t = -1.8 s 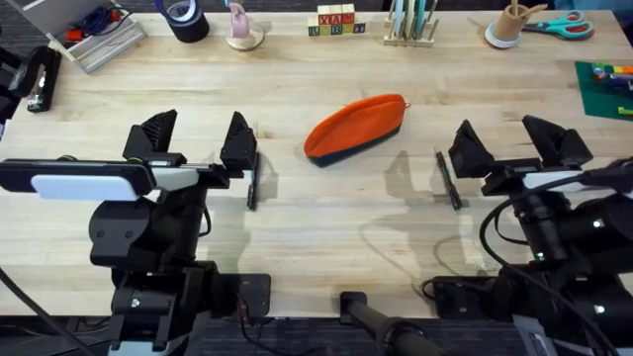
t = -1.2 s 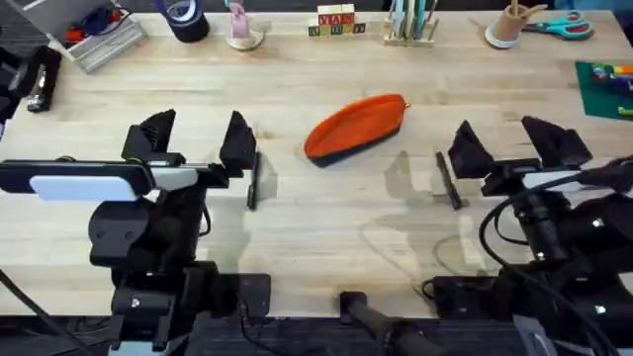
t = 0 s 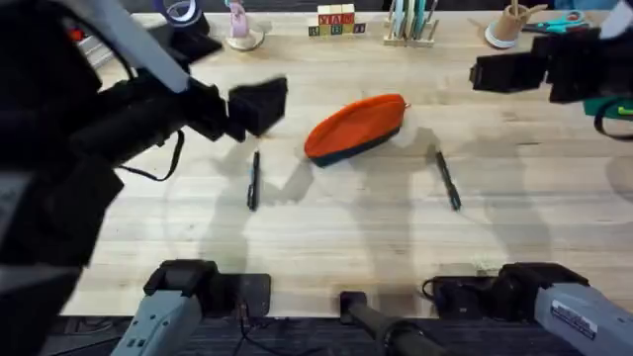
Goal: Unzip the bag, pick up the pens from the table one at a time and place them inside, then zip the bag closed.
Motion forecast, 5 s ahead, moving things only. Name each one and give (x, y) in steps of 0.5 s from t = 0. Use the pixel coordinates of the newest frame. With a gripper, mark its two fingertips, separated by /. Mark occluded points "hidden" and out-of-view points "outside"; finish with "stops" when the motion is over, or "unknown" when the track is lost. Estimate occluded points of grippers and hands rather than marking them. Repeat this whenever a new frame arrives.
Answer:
robot's left gripper: (223, 46)/(278, 74) (258, 82)/(297, 120) (260, 84)/(298, 122) (288, 107)/(312, 144) (313, 118)/(330, 153) (321, 121)/(335, 153) (325, 135)/(325, 135) stops
robot's right gripper: (477, 70)/(535, 63) (471, 58)/(526, 48) (473, 48)/(530, 37) (474, 47)/(530, 36) (474, 47)/(530, 36) (473, 48)/(530, 37) (473, 50)/(529, 39) (472, 58)/(527, 47) (474, 76)/(526, 27) (482, 89)/(527, 28) (475, 69)/(518, 12)

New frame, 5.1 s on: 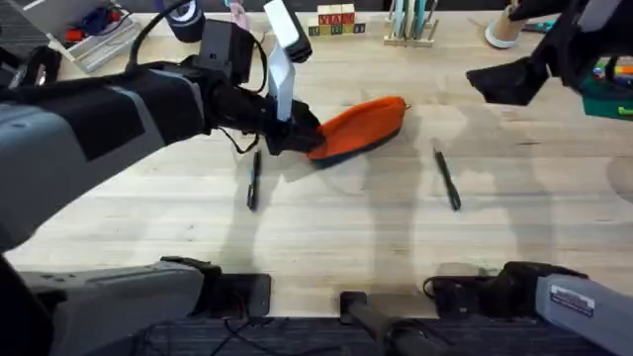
robot's right gripper: (470, 69)/(510, 16) (467, 73)/(491, 40) (462, 89)/(475, 56) (454, 103)/(463, 64) (451, 106)/(457, 67) (451, 106)/(457, 67) (444, 108)/(448, 68) (422, 115)/(422, 76) (406, 127)/(403, 92) (402, 127)/(399, 99) (400, 113)/(400, 113)

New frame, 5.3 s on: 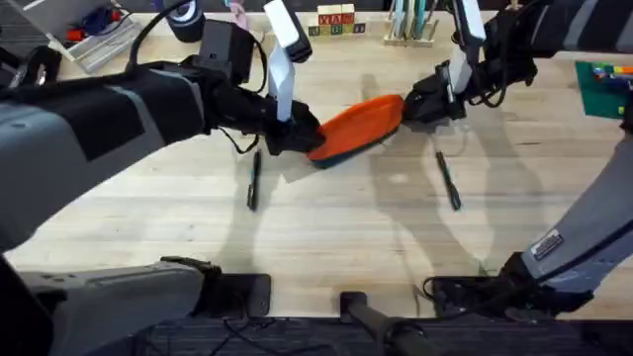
robot's left gripper: (325, 135)/(325, 135) (325, 135)/(325, 135) (326, 135)/(326, 135) (326, 135)/(326, 135) (325, 136)/(325, 136) (327, 138)/(327, 138) (326, 136)/(326, 136) (319, 119)/(335, 155) (317, 115)/(335, 151) (295, 107)/(320, 151) (289, 98)/(316, 148)
robot's right gripper: (400, 113)/(400, 113) (410, 79)/(410, 79) (391, 88)/(391, 88) (353, 102)/(352, 102) (323, 119)/(323, 119) (324, 136)/(311, 92) (336, 125)/(325, 78) (354, 104)/(347, 53) (355, 107)/(348, 56) (356, 106)/(349, 55) (355, 96)/(351, 70)

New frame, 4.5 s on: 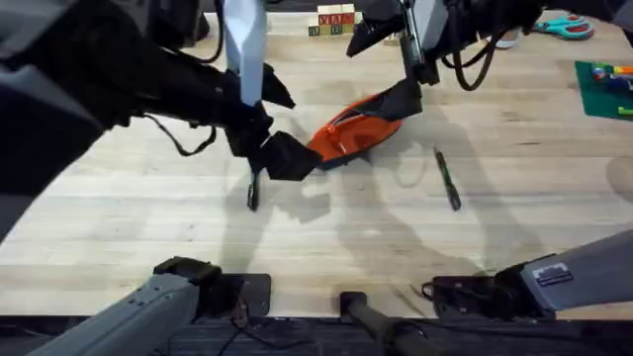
robot's left gripper: (295, 107)/(320, 151) (289, 98)/(316, 148) stops
robot's right gripper: (356, 106)/(349, 55) (355, 96)/(351, 70) (379, 83)/(379, 83) (376, 59)/(376, 59) (382, 70)/(382, 70) (368, 93)/(368, 93) (362, 109)/(362, 108) (360, 119)/(359, 118) (366, 137)/(353, 103) stops

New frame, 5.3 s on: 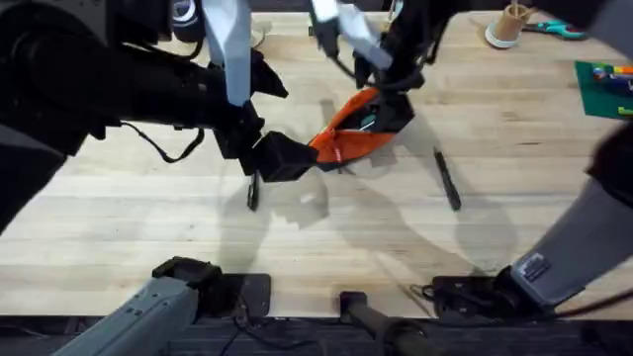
black pen: (448, 180) (448, 180) (448, 180) (448, 180) (448, 180) (448, 180) (448, 180) (448, 180) (448, 180) (447, 174) (443, 158)
robot's right gripper: (369, 128)/(358, 89) (390, 93)/(390, 41) (419, 66)/(448, 14) (453, 52)/(509, 31) (455, 49)/(513, 31) (438, 84)/(490, 77) (419, 131)/(464, 129) (419, 156)/(462, 156) (422, 158)/(460, 159) (439, 156)/(446, 157) (443, 155)/(444, 155)

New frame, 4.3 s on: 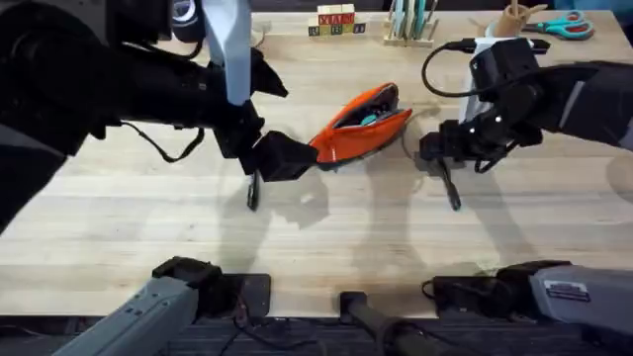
black pen: (448, 180) (445, 164) (441, 149) (440, 127) (440, 89) (414, 85) (394, 89) (387, 103) (382, 113) (375, 118) (371, 120)
robot's right gripper: (431, 157)/(454, 158) (443, 155)/(444, 155) (443, 154)/(443, 154) (444, 99)/(444, 99) (450, 59)/(450, 59) (398, 66)/(398, 65) (371, 77)/(371, 77) (361, 103)/(361, 103) (361, 116)/(361, 116) (357, 126)/(357, 126) (354, 128)/(354, 128)

